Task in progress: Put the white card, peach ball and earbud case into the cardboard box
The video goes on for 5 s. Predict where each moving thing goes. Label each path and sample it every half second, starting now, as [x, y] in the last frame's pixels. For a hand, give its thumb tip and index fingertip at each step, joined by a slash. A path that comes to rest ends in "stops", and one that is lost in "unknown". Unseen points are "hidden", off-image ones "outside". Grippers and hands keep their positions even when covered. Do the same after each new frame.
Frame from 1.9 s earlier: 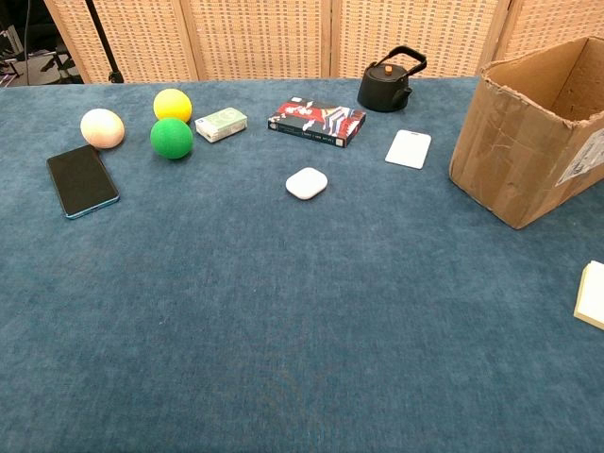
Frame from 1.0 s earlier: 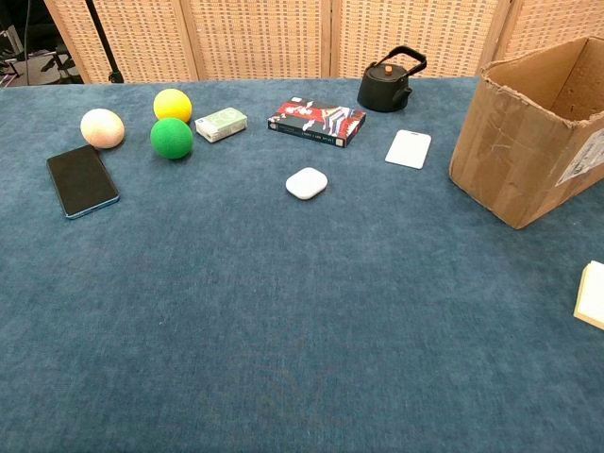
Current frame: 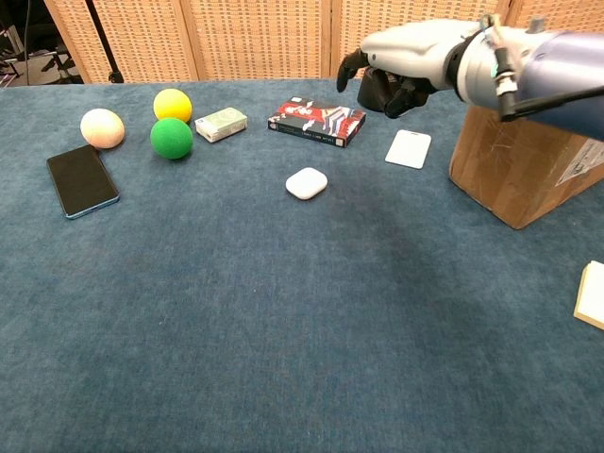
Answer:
white card: [408, 149] [408, 149] [408, 149] [408, 149] [408, 149] hidden hidden [392, 177] [392, 178] [391, 182] [385, 195]
right robot hand: [390, 113]/[341, 89] [413, 120]/[377, 96] [419, 135]/[389, 120] [419, 152]/[394, 142] [409, 172]/[384, 164] [393, 197]/[363, 189] [388, 204]/[352, 195] [424, 162]/[387, 150] [442, 188]/[407, 175] [437, 206]/[400, 192] [439, 233]/[397, 220]

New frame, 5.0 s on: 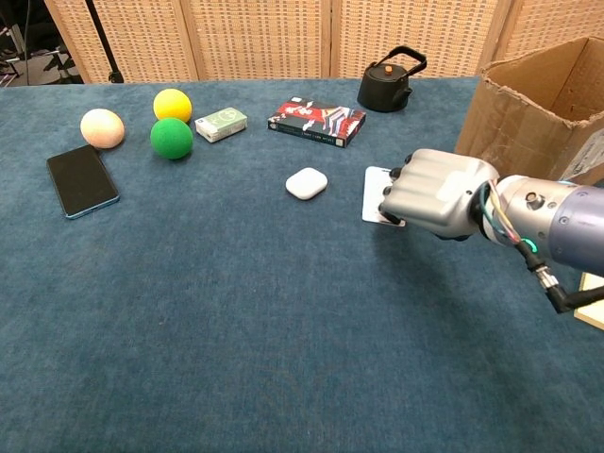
white card: [384, 196] [381, 217] [379, 227] [379, 227] [379, 227] [379, 227] [379, 227] [381, 229] [371, 224] [373, 132] hidden
right robot hand: [439, 235]/[397, 222] [416, 228]/[381, 223] [425, 234]/[362, 200] [438, 255]/[349, 178] [411, 261]/[343, 180] [402, 259]/[348, 179] [406, 264]/[355, 189] [402, 265]/[356, 198] [393, 260]/[347, 193] [396, 173]/[348, 95] [470, 35]/[428, 6]

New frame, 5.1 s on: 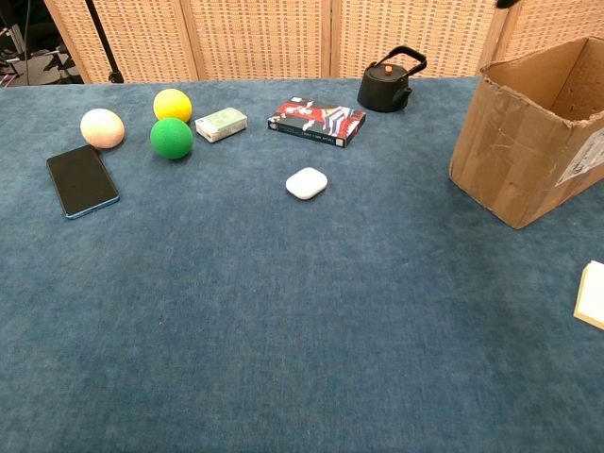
white card: hidden [564, 29] [535, 75] hidden hidden hidden hidden hidden hidden hidden hidden
left robot hand: outside outside outside outside outside outside outside [55, 124]/[79, 55] [72, 142]/[92, 80] [94, 149]/[115, 105] [106, 143]/[120, 119]
right robot hand: [500, 5]/[461, 0] [565, 62]/[545, 0] [558, 73]/[540, 0] [560, 52]/[539, 0] [566, 8]/[547, 0] outside outside outside outside outside outside

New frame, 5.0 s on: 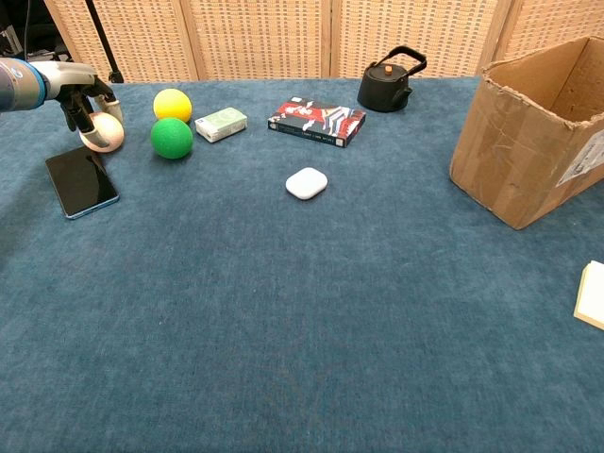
peach ball: [102, 132] [104, 111] [146, 77] [256, 140] [348, 218] [345, 232] [351, 238] [361, 246] stops
left robot hand: [106, 144]/[120, 121] [107, 124]/[121, 100] [142, 96]/[168, 63] [238, 166]/[290, 132] [330, 245]/[387, 216] [296, 220]/[369, 158] [216, 121]/[300, 0] outside outside outside outside
right robot hand: outside outside outside outside outside outside outside outside [579, 139]/[527, 59] [454, 247]/[358, 163] [404, 276]/[326, 220]

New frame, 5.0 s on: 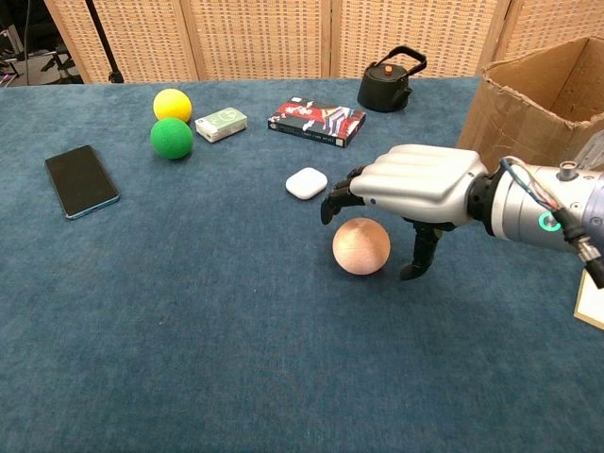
peach ball: [361, 246] [361, 243] [388, 38] hidden [573, 43] hidden hidden hidden hidden hidden hidden
right robot hand: [404, 276]/[326, 220] [381, 272]/[333, 232] [402, 74]/[356, 11] outside [579, 69]/[550, 26] [575, 47]/[557, 0] [417, 91]/[360, 18] [366, 171]/[330, 127] [343, 194]/[311, 159] [337, 193]/[305, 160] [329, 192]/[301, 167]

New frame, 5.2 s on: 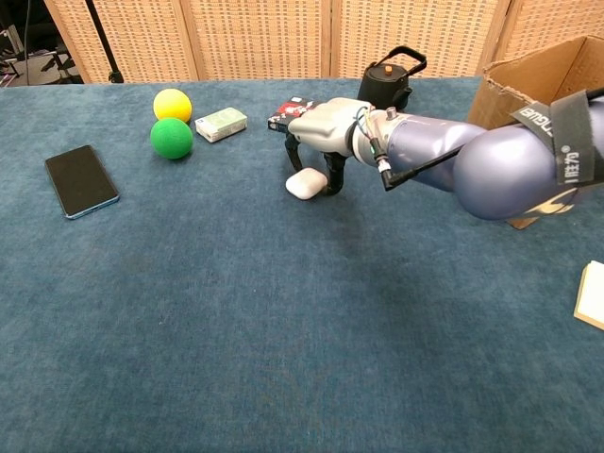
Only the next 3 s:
white earbud case: [307, 183] [299, 184] [293, 125] hidden [559, 18] [558, 41] hidden
right robot hand: [327, 192]/[300, 170] [319, 192]/[293, 172] [314, 135]/[287, 109] outside [579, 30]/[550, 0] [578, 52]/[551, 24] outside

